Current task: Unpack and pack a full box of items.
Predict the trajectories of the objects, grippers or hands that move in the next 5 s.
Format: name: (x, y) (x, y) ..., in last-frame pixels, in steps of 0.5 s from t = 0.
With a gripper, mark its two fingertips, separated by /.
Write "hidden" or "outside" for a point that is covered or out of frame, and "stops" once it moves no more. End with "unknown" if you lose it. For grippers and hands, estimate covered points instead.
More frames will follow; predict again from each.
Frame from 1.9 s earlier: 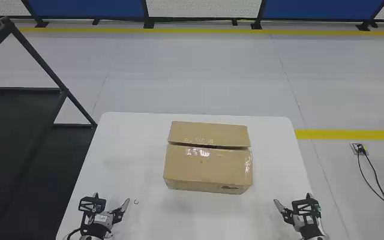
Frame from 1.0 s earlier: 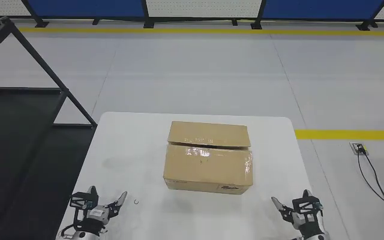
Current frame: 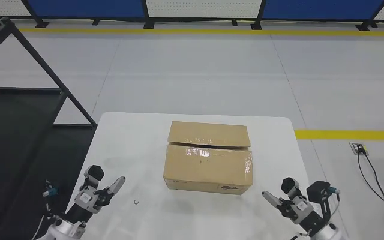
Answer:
cardboard box: (208, 158) (208, 158) (208, 158) (208, 158) (208, 162) (208, 166) stops
robot's left gripper: (96, 166)/(125, 180) (112, 150)/(138, 162) (119, 146)/(141, 154) (124, 141)/(145, 148) (138, 145)/(156, 157) (160, 172)/(169, 193) (164, 181)/(173, 203) (169, 192)/(179, 211) stops
robot's right gripper: (262, 195)/(287, 180) (256, 174)/(266, 162) (253, 161)/(260, 155) (254, 158)/(252, 152) (261, 193)/(250, 173) (246, 211)/(244, 190) (248, 217)/(243, 193) (258, 196)/(247, 181) (253, 168)/(242, 167) (240, 143)/(237, 153) (236, 114)/(234, 125)

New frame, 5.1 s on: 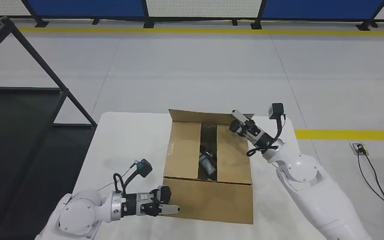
robot's left gripper: (169, 192)/(178, 211) (169, 192)/(178, 211) (170, 193)/(181, 213) (170, 194)/(181, 214) (169, 190)/(179, 211) (141, 176)/(148, 185) (143, 177)/(151, 184) (164, 174)/(171, 178) (156, 167)/(162, 172) (128, 166)/(133, 170) (130, 168)/(135, 172)
robot's right gripper: (234, 111)/(233, 123) (229, 112)/(229, 124) (219, 91)/(226, 109) (217, 97)/(227, 115) (216, 93)/(223, 111) (205, 117)/(207, 128) (203, 138)/(209, 146) (197, 137)/(206, 148) (190, 138)/(198, 148) (182, 137)/(180, 147) (175, 138)/(174, 148)

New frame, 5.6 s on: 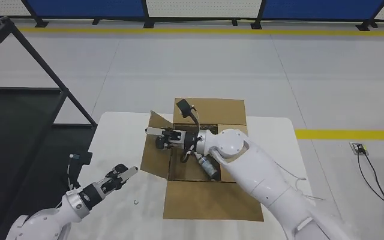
robot's left gripper: (126, 169)/(136, 169) (128, 171)/(146, 166) (124, 176)/(145, 167) (125, 178)/(147, 168) (125, 176)/(146, 168) (123, 176)/(143, 170) (122, 176)/(142, 171) (122, 171)/(142, 169) (119, 158)/(134, 163) (141, 152)/(154, 165) (193, 149)/(214, 155)
robot's right gripper: (147, 129)/(158, 140) (141, 130)/(153, 140) (152, 124)/(158, 132) (150, 135)/(161, 143) (142, 131)/(161, 140) (142, 125)/(163, 135) (140, 126)/(162, 135) (139, 122)/(159, 130) (153, 121)/(161, 126) (200, 135)/(197, 132) (254, 162)/(246, 152)

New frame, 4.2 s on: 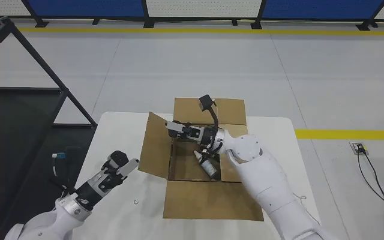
cardboard box: (208, 159) (208, 159) (208, 159) (208, 159) (211, 158) stops
robot's left gripper: (123, 154)/(137, 162) (162, 151)/(178, 162) (208, 149)/(233, 154) (213, 150)/(240, 149) (222, 143)/(247, 142) (233, 141)/(259, 144) (248, 141)/(277, 147) (247, 132)/(274, 134) (214, 126)/(239, 134) (181, 140)/(202, 148) (171, 144)/(190, 149)
robot's right gripper: (167, 124)/(170, 127) (223, 147)/(218, 139) (268, 170)/(257, 160) (277, 174)/(265, 164) (269, 174)/(258, 163) (254, 189)/(246, 171) (247, 201)/(241, 177) (252, 172)/(252, 163) (261, 164)/(263, 163) (264, 142)/(269, 155) (255, 141)/(262, 159)

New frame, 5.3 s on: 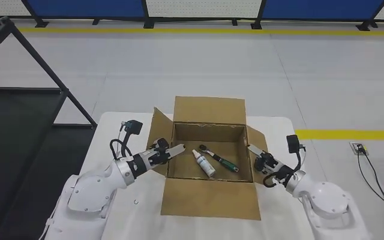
robot's left gripper: (166, 144)/(184, 147) (160, 145)/(177, 147) (159, 145)/(173, 148) (136, 140)/(143, 146) (126, 143)/(126, 149) (103, 140)/(98, 132) (90, 143)/(81, 134) stops
robot's right gripper: (249, 145)/(256, 162) (247, 146)/(256, 164) (248, 140)/(254, 154) (216, 129)/(229, 135) (210, 125)/(224, 132) (182, 149)/(214, 139) (189, 153)/(220, 143) (193, 155)/(221, 141) (204, 162)/(225, 139) (208, 158)/(218, 145) (208, 160)/(216, 150)

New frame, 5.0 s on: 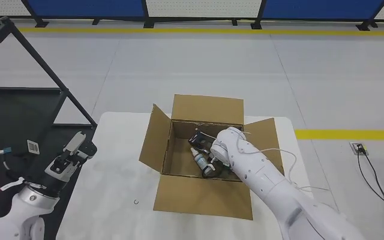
green-handled ratchet wrench: (216, 158) (215, 157) (214, 155) (214, 154) (214, 153) (218, 145) (240, 132) (301, 133) (299, 162) (294, 171) (289, 181)
robot's right gripper: (208, 160)/(216, 150) (208, 159)/(215, 151) (209, 153)/(210, 153) (203, 147)/(204, 147) (204, 151)/(204, 150) (209, 148)/(209, 147) (235, 122)/(236, 122) (304, 125)/(305, 125) (295, 159)/(296, 159) (287, 173)/(287, 173) (281, 175)/(289, 175)

